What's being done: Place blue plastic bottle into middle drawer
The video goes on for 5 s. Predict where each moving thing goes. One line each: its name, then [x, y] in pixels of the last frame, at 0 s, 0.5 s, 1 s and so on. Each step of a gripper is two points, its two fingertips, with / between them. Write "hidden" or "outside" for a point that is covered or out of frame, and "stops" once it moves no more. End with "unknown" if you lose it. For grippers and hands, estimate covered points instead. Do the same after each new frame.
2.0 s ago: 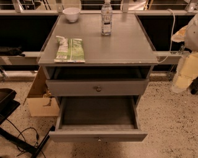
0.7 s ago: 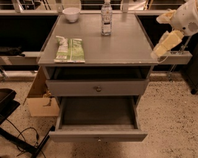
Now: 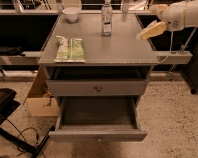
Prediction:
clear plastic bottle with white cap: [106, 19] [106, 19] [106, 19] [106, 19] [106, 19] [106, 19] [106, 19] [106, 19] [104, 19] [107, 17] [114, 12]
robot gripper with yellow fingers: [138, 37]/[149, 9] [134, 33]/[146, 7] [128, 29]/[141, 5] [119, 22]/[134, 3] [110, 20]/[127, 4] [102, 22]/[120, 7] [98, 23]/[115, 10] [97, 21]/[106, 13] [99, 19]/[101, 15] [101, 17]/[102, 13] [107, 12]/[109, 7]

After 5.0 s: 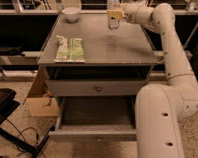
clear plastic bottle with white cap: [114, 12] [128, 8] [146, 11] [158, 21] [156, 41] [155, 61] [145, 74] [127, 91] [116, 101] [110, 107] [103, 112]
robot gripper with yellow fingers: [107, 12]/[109, 7] [122, 9]/[124, 3] [140, 13]/[142, 5] [151, 25]/[153, 15] [148, 46]/[151, 36] [146, 66]/[149, 56] [137, 79]/[140, 69] [120, 97]/[122, 86] [111, 107]/[112, 96] [106, 113]/[106, 102] [102, 119]/[100, 109]

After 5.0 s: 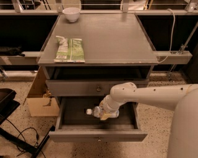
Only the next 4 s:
robot gripper with yellow fingers: [102, 119]/[100, 109] [101, 119]/[100, 109] [101, 119]/[100, 108] [102, 121]/[99, 106] [105, 127]/[99, 98] [105, 128]/[99, 98] [106, 129]/[99, 98] [115, 130]/[103, 97] [127, 127]/[110, 90]

